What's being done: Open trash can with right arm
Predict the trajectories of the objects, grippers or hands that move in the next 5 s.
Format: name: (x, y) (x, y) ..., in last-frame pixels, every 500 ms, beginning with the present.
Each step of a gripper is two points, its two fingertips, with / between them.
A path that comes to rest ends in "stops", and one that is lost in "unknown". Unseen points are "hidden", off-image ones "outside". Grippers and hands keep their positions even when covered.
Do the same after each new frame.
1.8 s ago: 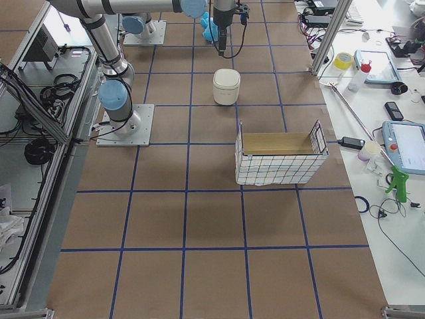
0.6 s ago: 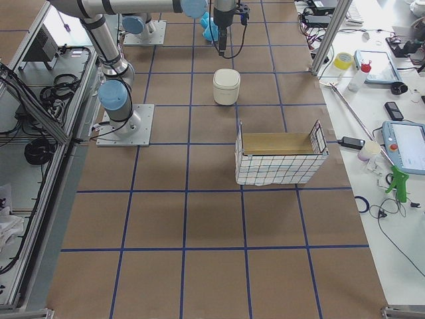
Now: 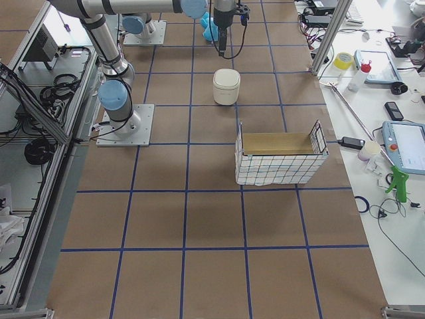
robot gripper: (221, 56)/(221, 53) (222, 56)/(222, 53) (222, 56)/(222, 53) (222, 56)/(222, 53) (222, 56)/(222, 53) (222, 55)/(222, 52) (223, 54)/(223, 52) (226, 58)/(226, 56) (228, 62)/(228, 61) (227, 69)/(228, 68) (226, 76)/(227, 74)

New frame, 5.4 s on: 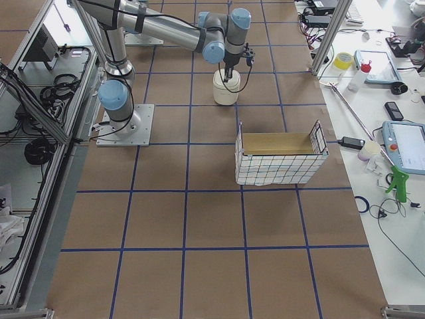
robot gripper: (226, 82)/(226, 80) (225, 83)/(226, 82) (226, 83)/(227, 82) (228, 81)/(229, 79) (230, 75)/(231, 74) (232, 67)/(233, 66) (229, 63)/(230, 62) (225, 61)/(226, 59) stops

